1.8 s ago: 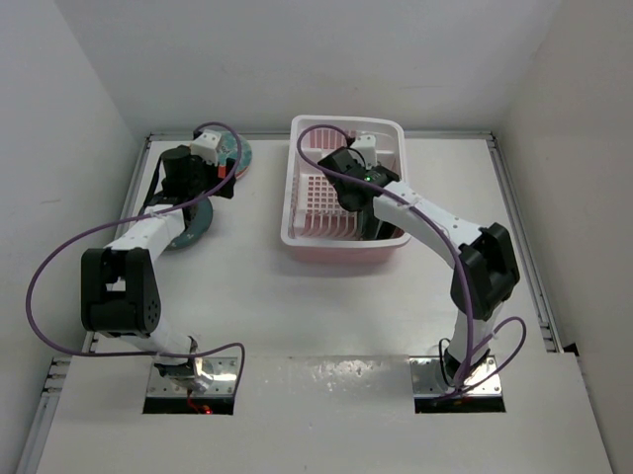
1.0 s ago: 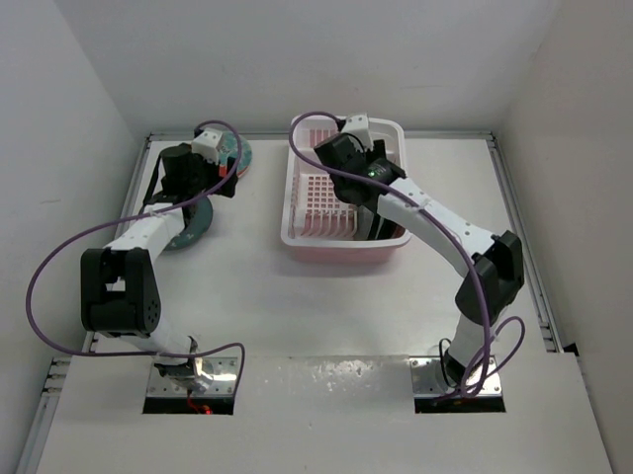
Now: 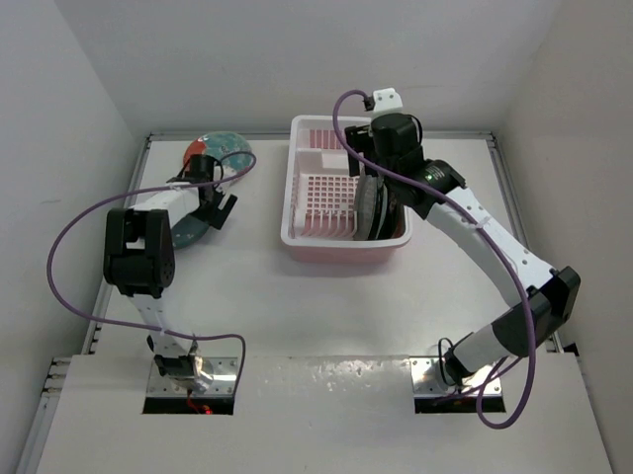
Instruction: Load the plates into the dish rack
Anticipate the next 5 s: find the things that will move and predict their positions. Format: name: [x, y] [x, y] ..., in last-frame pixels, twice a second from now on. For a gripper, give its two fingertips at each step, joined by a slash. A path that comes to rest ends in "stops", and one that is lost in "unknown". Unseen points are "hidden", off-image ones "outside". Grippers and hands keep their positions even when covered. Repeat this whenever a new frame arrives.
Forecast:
dark teal plate: [179, 218] [169, 205] [166, 205] hidden [224, 204] [225, 199] [244, 200] [298, 167] [332, 177] [349, 189] [353, 202]
robot's left gripper: [190, 211]/[216, 226] [196, 222]/[196, 222] [202, 208]/[202, 208] [219, 210]/[219, 210] [244, 228]/[244, 228] [245, 232]/[245, 232] [251, 200]/[267, 239] [240, 163]/[270, 190] [191, 157]/[225, 161] [196, 166]/[227, 168] [197, 164]/[228, 167]
robot's right gripper: [355, 154]/[389, 147] [358, 152]/[391, 145] [328, 165]/[358, 156] [264, 178]/[291, 173] [250, 196]/[278, 198] [255, 196]/[256, 197] [269, 189]/[271, 189] [317, 151]/[320, 151] [346, 136]/[348, 135] [362, 164]/[365, 163] [357, 183]/[359, 182]

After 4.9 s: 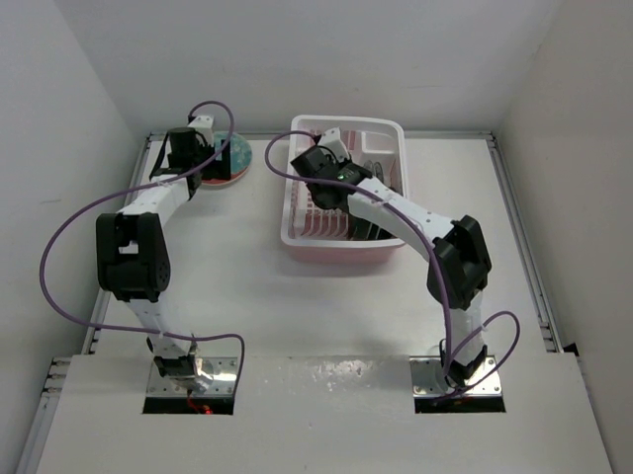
red and teal floral plate: [218, 158] [218, 158] [218, 158] [218, 158] [218, 158] hidden [210, 194] hidden [228, 197] [229, 184] [248, 178]
robot's left gripper: [197, 164]/[228, 167] [197, 161]/[228, 163] [208, 163]/[232, 171] [218, 168]/[240, 184] [229, 175]/[229, 175] [216, 166]/[216, 166] [221, 205]/[221, 205] [240, 213]/[240, 213] [245, 215]/[245, 215] [246, 209]/[246, 209] [244, 176]/[263, 208]
robot's right gripper: [358, 181]/[360, 180] [360, 187]/[370, 185] [348, 178]/[375, 173] [342, 154]/[375, 149] [340, 154]/[373, 146] [329, 154]/[362, 148] [297, 168]/[326, 167] [253, 185]/[279, 192] [239, 195]/[261, 206] [249, 189]/[251, 191] [265, 182]/[268, 183]

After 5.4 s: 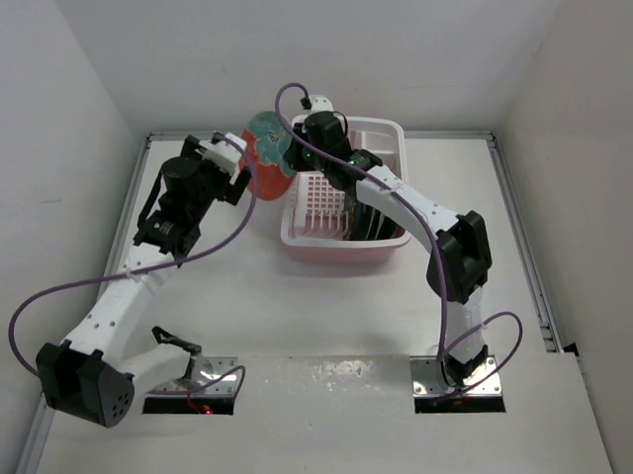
red and teal floral plate: [268, 155] [298, 156] [320, 180] [335, 194] [340, 198] stops
robot's left gripper: [206, 154]/[240, 173] [183, 174]/[215, 177] [177, 173]/[209, 173] [173, 177]/[204, 176] [175, 185]/[206, 183] [176, 186]/[207, 185] [177, 186]/[207, 185] [178, 183]/[209, 183] [195, 166]/[227, 171] [195, 169]/[227, 176] [190, 199]/[223, 207]
robot's right gripper: [287, 154]/[291, 154] [319, 145]/[323, 143] [334, 162]/[338, 160] [339, 174]/[343, 173] [345, 185]/[349, 184] [343, 196]/[347, 195] [339, 192]/[354, 189] [325, 171]/[355, 167] [423, 167]/[458, 185] [475, 221]/[502, 251] [465, 234]/[492, 261]

